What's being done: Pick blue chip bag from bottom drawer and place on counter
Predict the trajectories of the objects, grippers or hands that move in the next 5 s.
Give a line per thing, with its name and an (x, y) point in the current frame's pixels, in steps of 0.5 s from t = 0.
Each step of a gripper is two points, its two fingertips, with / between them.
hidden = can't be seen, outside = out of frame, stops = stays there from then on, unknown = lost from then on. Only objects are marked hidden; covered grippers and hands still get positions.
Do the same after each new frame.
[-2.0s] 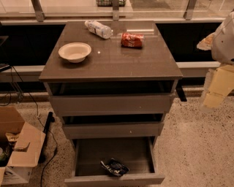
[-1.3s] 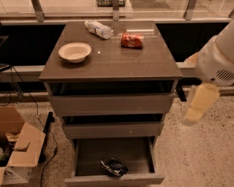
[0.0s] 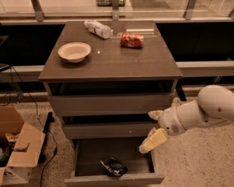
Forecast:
robot gripper: (148, 114)/(141, 151) (145, 129)/(140, 159) (143, 131)/(136, 160) (139, 134)/(131, 162) (135, 139)/(125, 165) (134, 145)/(124, 164) (133, 147)/(123, 164) (131, 148)/(119, 166) (125, 153)/(113, 170) (117, 160)/(107, 175) (111, 163)/(103, 179)

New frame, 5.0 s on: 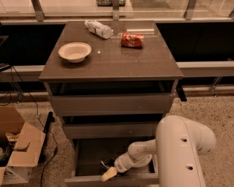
blue chip bag: (115, 168) (114, 168) (112, 168) (116, 166) (120, 164) (128, 155) (136, 142) (138, 130) (137, 110) (137, 90) (136, 80)
robot gripper: (111, 163)/(103, 179) (107, 164)/(103, 175) (100, 167)/(102, 172) (108, 164)/(109, 168) (115, 161)/(116, 164) (127, 147)/(126, 151) (139, 133)/(137, 138) (143, 120)/(140, 126) (142, 96)/(139, 103) (141, 72)/(138, 81) (140, 61)/(136, 70)

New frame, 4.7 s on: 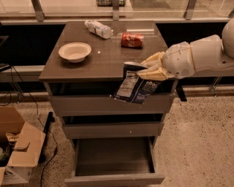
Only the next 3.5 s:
blue chip bag: (136, 83) (135, 79) (131, 68) (126, 57) (125, 53) (123, 51) (123, 51) (122, 53)
robot gripper: (141, 64)/(137, 73) (139, 59)/(136, 69) (134, 46)/(130, 57) (127, 32)/(124, 43) (123, 26)/(121, 35) (121, 24)/(119, 32) (121, 26)/(119, 33) (119, 27)/(117, 35)

